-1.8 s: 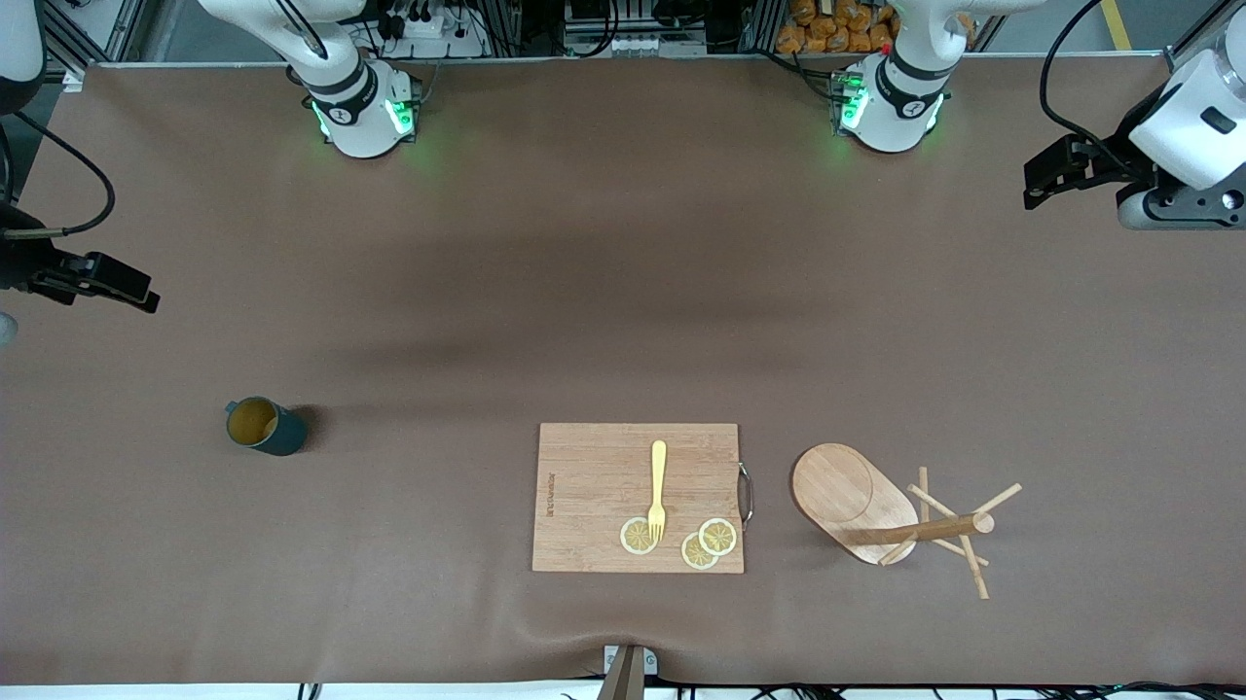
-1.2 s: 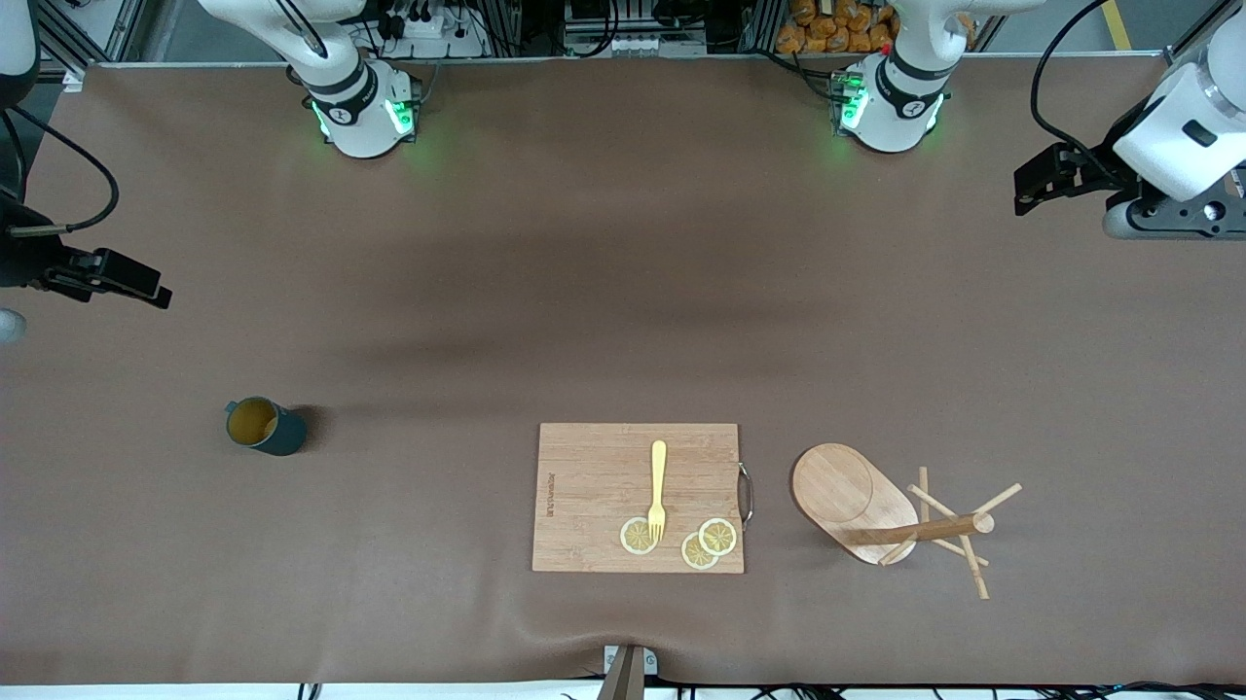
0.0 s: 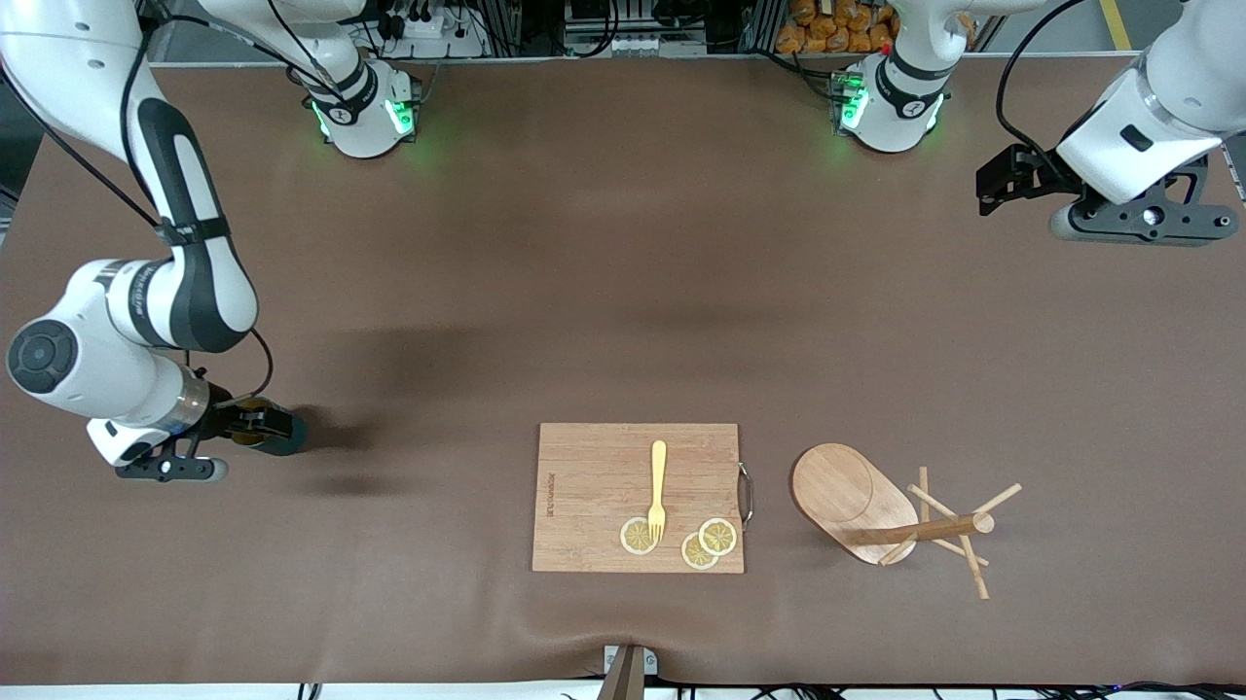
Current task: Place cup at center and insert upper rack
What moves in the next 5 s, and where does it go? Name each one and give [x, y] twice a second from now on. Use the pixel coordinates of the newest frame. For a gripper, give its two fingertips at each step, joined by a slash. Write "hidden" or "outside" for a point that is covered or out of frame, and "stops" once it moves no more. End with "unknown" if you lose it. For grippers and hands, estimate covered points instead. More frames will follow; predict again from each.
robot's right gripper: [231, 432]/[287, 433] [243, 433]/[297, 433] [257, 425]/[304, 424] [274, 423]/[283, 422] [290, 425]/[292, 425] [365, 413]/[368, 412] [469, 372]/[471, 371] [569, 307]/[571, 306] [616, 260]/[618, 259] [632, 260]/[634, 260] [633, 262]/[635, 261]

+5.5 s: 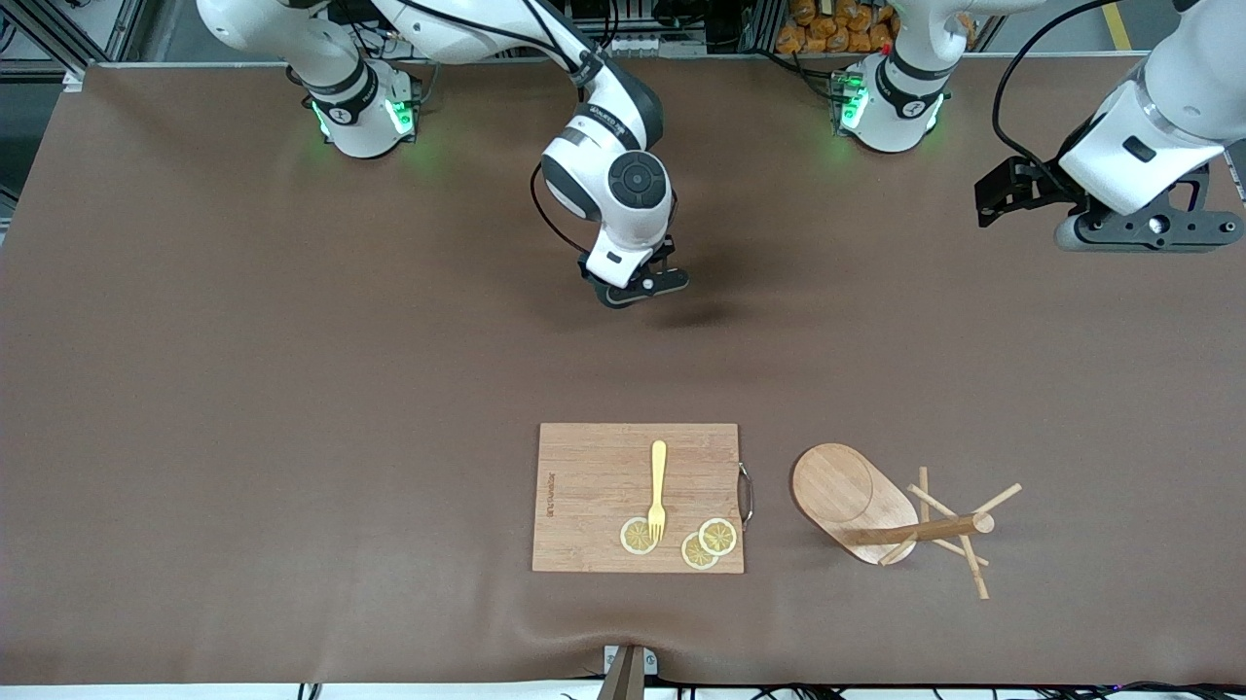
robot's left gripper: [983, 220]/[1066, 222] [984, 222]/[1066, 223] [984, 222]/[1066, 223] [976, 220]/[1057, 222] [932, 211]/[1011, 203] [834, 183]/[905, 157] [712, 147]/[770, 106] [618, 154]/[670, 113] [567, 177]/[614, 143] [549, 218]/[591, 187] [552, 245]/[588, 213]
robot's right gripper: [632, 265]/[638, 264] [622, 275]/[665, 264] [573, 288]/[631, 280] [412, 273]/[481, 271] [223, 299]/[295, 297] [77, 321]/[159, 324] [52, 348]/[138, 352] [73, 347]/[151, 351] [60, 343]/[136, 350] stops

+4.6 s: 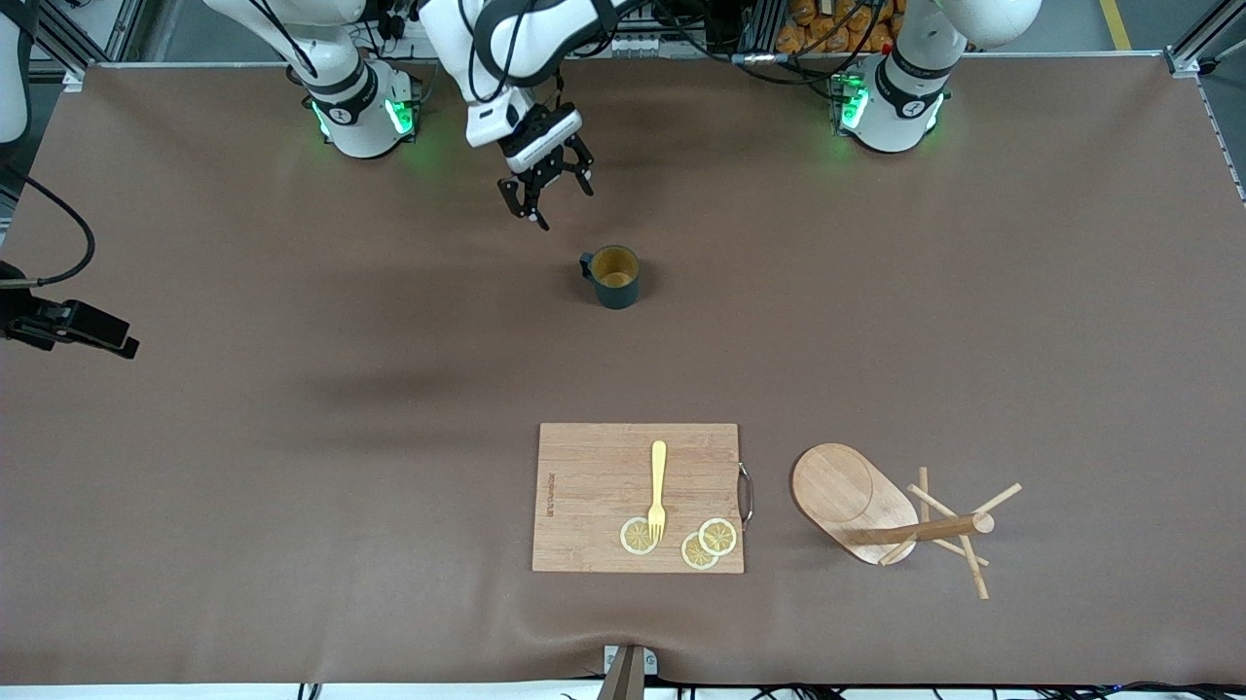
dark teal cup: [613, 276] [613, 276] [613, 276] [613, 276] [612, 276] [607, 278] [617, 291] [637, 314] [658, 338] [715, 372] [783, 415]
robot's left gripper: [547, 225]/[588, 193] [556, 252]/[590, 219] [557, 268]/[590, 236] [567, 278]/[598, 248] [585, 276]/[593, 267] [581, 274]/[588, 267] [563, 273]/[571, 266] [563, 281]/[572, 273] [606, 311]/[616, 302] [685, 356]/[694, 346] [777, 399]/[784, 390]

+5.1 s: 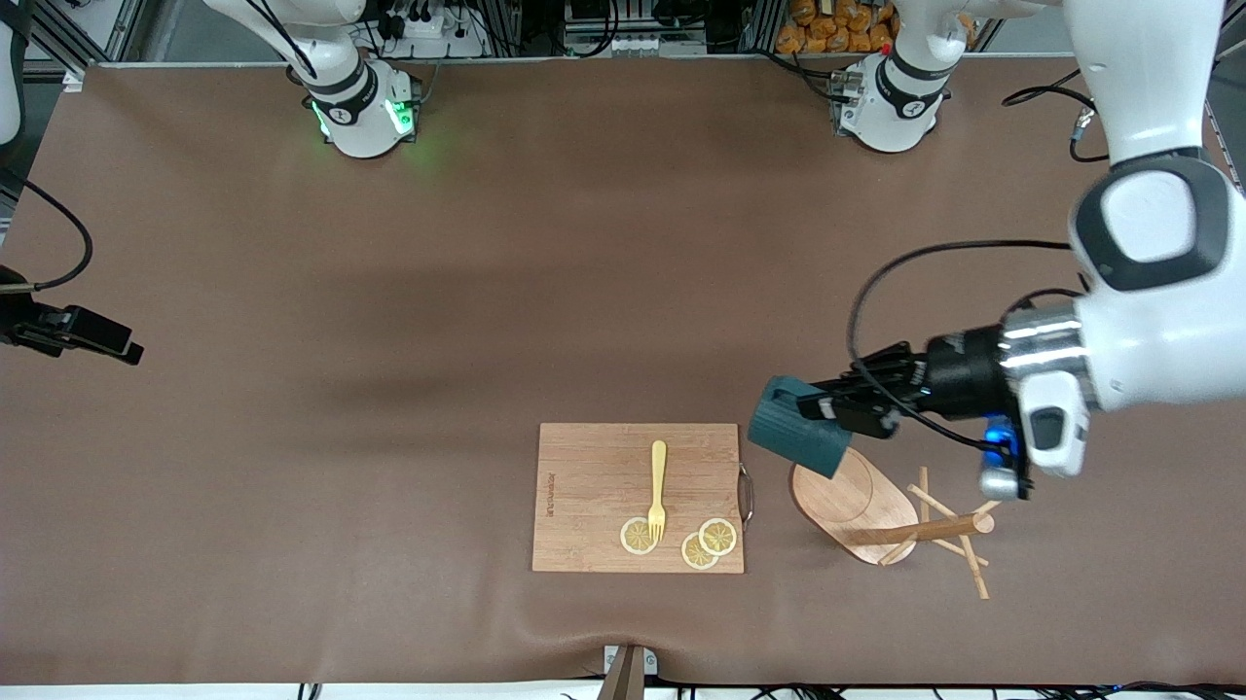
dark teal cup: [800, 426] [858, 449] [871, 459] [883, 464] [892, 467] [902, 471] [907, 474] [914, 477] [918, 484] [911, 498] [909, 502]
robot's left gripper: [798, 406]/[803, 396] [878, 435]/[879, 425] [895, 451]/[893, 440] [908, 456]/[906, 445] [918, 459]/[916, 449] [930, 463]/[927, 452] [934, 467]/[931, 457] [946, 470]/[942, 460] [950, 475]/[943, 455] [970, 490]/[951, 443] [978, 471]/[971, 434]

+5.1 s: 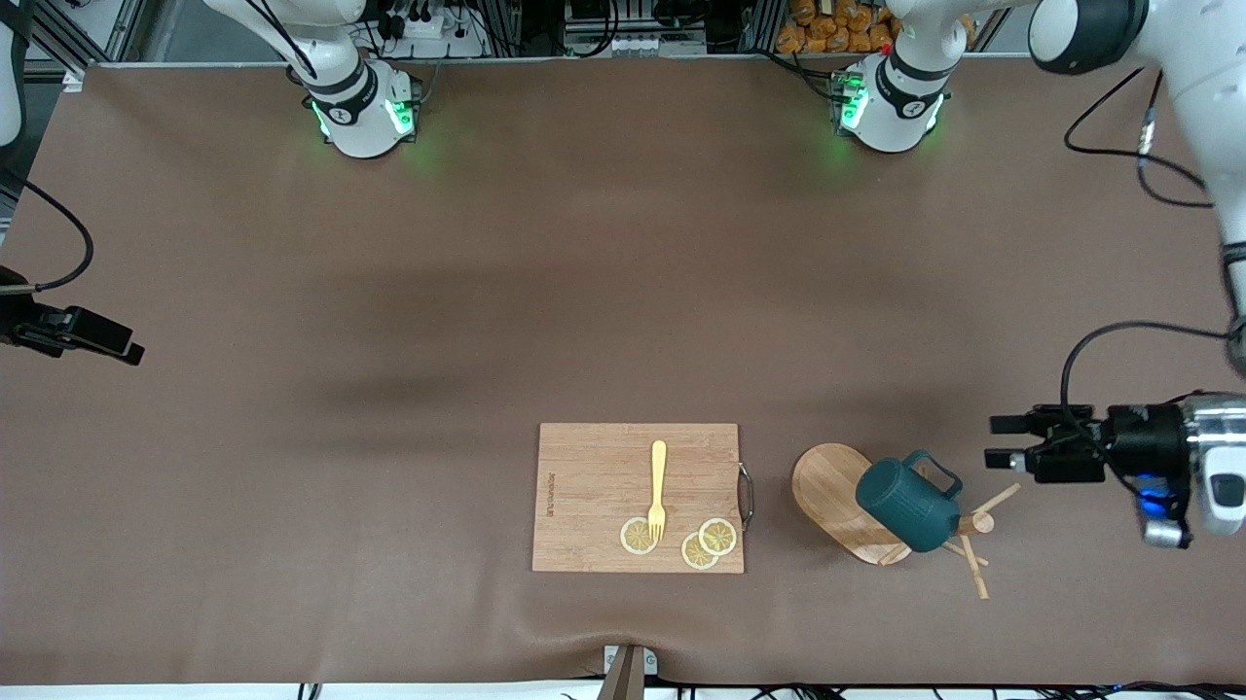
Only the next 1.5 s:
robot's left gripper: [987, 458]/[991, 425] [1020, 400]/[1069, 379] [1037, 354]/[1110, 343] [1036, 282]/[1114, 274]
robot's right gripper: [65, 350]/[137, 357] [71, 334]/[143, 341] [68, 300]/[143, 303] [82, 287]/[156, 289]

